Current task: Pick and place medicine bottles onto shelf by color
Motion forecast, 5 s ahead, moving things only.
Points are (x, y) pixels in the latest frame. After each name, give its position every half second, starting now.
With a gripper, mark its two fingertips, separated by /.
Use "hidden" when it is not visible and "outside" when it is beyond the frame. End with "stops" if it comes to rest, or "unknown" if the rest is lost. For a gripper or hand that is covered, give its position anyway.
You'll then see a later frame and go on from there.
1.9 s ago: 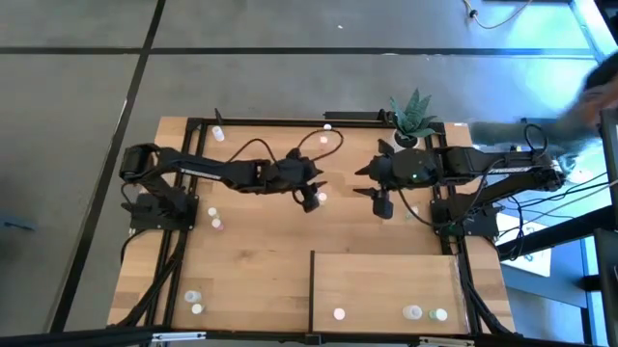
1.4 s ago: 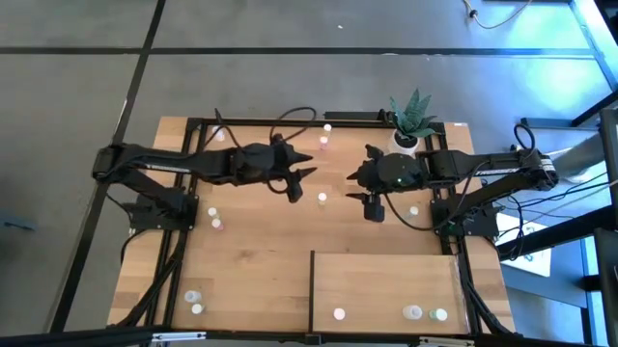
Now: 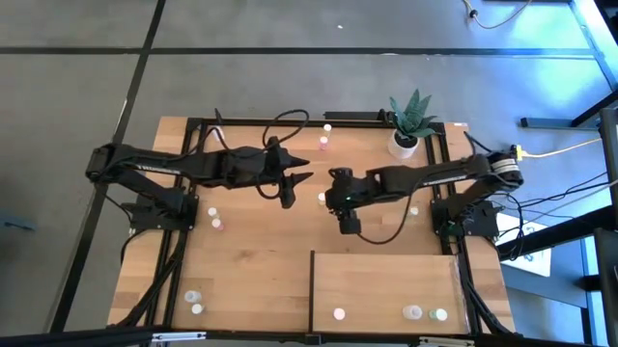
yellow medicine bottle with white cap: (322, 199) (322, 199) (322, 199) hidden hidden hidden hidden (322, 200) (322, 201) (326, 199) (342, 206)
robot's left gripper: (310, 164)/(313, 174) (308, 165)/(311, 175) (308, 165)/(311, 175) (308, 165)/(311, 175) (307, 165)/(310, 175) (307, 165)/(311, 175) (307, 165)/(310, 175) (307, 165)/(310, 175) (307, 165)/(310, 175) (306, 167)/(309, 177) (304, 184)/(306, 195)
robot's right gripper: (330, 212)/(329, 197) (327, 212)/(326, 200) (326, 211)/(324, 196) (324, 211)/(322, 194) (323, 205)/(321, 189) (322, 204)/(320, 189) (322, 203)/(320, 190) (322, 202)/(321, 193) (321, 202)/(321, 195) (322, 200)/(323, 192) (340, 206)/(341, 198)

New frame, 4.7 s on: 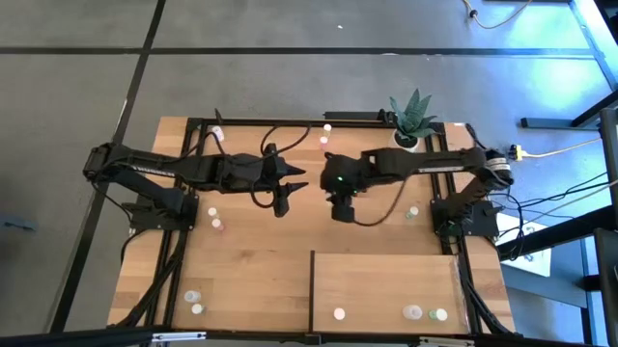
yellow medicine bottle with white cap: (328, 198) (351, 218) (368, 259) (373, 288) hidden hidden hidden hidden hidden hidden hidden
robot's left gripper: (306, 173)/(308, 183) (304, 196)/(304, 207) (302, 228)/(301, 240) (300, 233)/(298, 245) (296, 248)/(292, 260) stops
robot's right gripper: (328, 200)/(328, 192) (349, 216)/(349, 206) (375, 265)/(369, 255) (375, 298)/(369, 289) (372, 312)/(366, 303) (372, 315)/(365, 306) (376, 319)/(368, 309) stops

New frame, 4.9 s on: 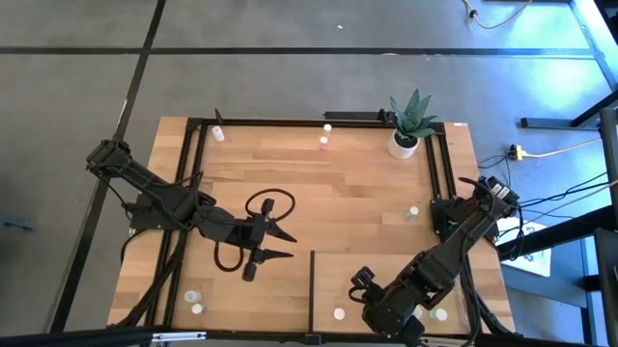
robot's left gripper: (297, 243)/(294, 256) (297, 243)/(294, 256) (297, 243)/(294, 256) (297, 243)/(294, 256) (297, 243)/(294, 256) (297, 243)/(294, 256) (296, 240)/(294, 252) (285, 234)/(283, 245) (259, 246)/(261, 255) (244, 235)/(250, 240) (225, 232)/(234, 235)
robot's right gripper: (373, 320)/(365, 311) (374, 321)/(364, 309) (375, 320)/(365, 308) (379, 318)/(369, 306) (383, 317)/(372, 305) (386, 314)/(376, 302) (398, 310)/(387, 298) (397, 282)/(388, 267) (385, 261)/(378, 246) (373, 244)/(370, 228) (370, 238)/(367, 223)

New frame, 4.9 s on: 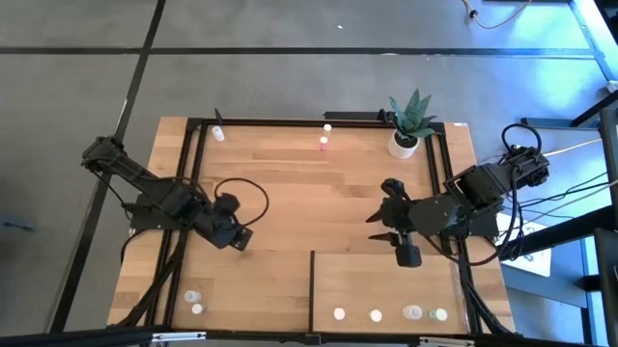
robot's left gripper: (237, 234)/(244, 238) (216, 230)/(226, 231) (217, 225)/(227, 225) (215, 226)/(225, 225) stops
robot's right gripper: (370, 238)/(368, 223) (365, 231)/(364, 216) (362, 220)/(359, 204) stops

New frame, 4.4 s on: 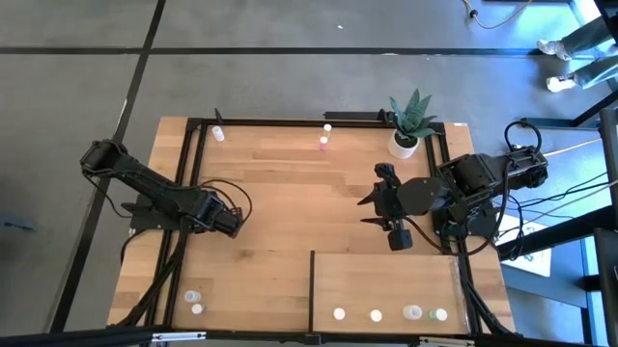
robot's left gripper: (211, 227)/(225, 225) (212, 227)/(224, 225) (215, 225)/(223, 224) (216, 224)/(222, 224) (232, 224)/(237, 226) (254, 207)/(258, 212) (275, 195)/(277, 201) (297, 189)/(298, 195) (307, 193)/(307, 199) stops
robot's right gripper: (362, 220)/(359, 205) (362, 220)/(359, 205) (362, 220)/(359, 205) (362, 220)/(359, 205) (362, 220)/(359, 205) (362, 220)/(358, 205) (354, 195)/(356, 180) (353, 171)/(360, 159) (353, 166)/(360, 153) stops

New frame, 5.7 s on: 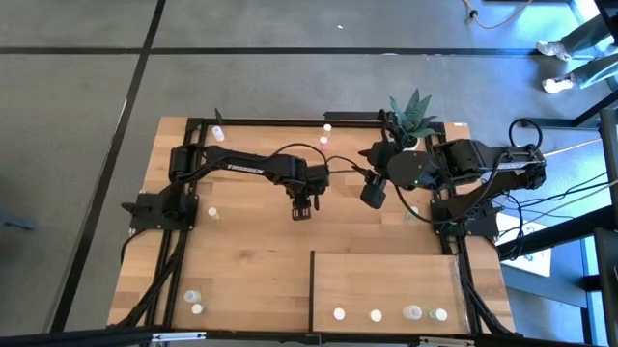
pink medicine bottle with white cap: hidden hidden hidden hidden hidden hidden hidden hidden hidden (292, 197) (297, 225)
robot's left gripper: (304, 195)/(305, 204) (304, 192)/(305, 204) (304, 191)/(304, 203) (304, 186)/(304, 206) (306, 188)/(306, 207) (306, 192)/(305, 207) (306, 195)/(306, 204) (306, 196)/(306, 201) (300, 189)/(300, 196) (294, 192)/(294, 200) (300, 219)/(299, 227)

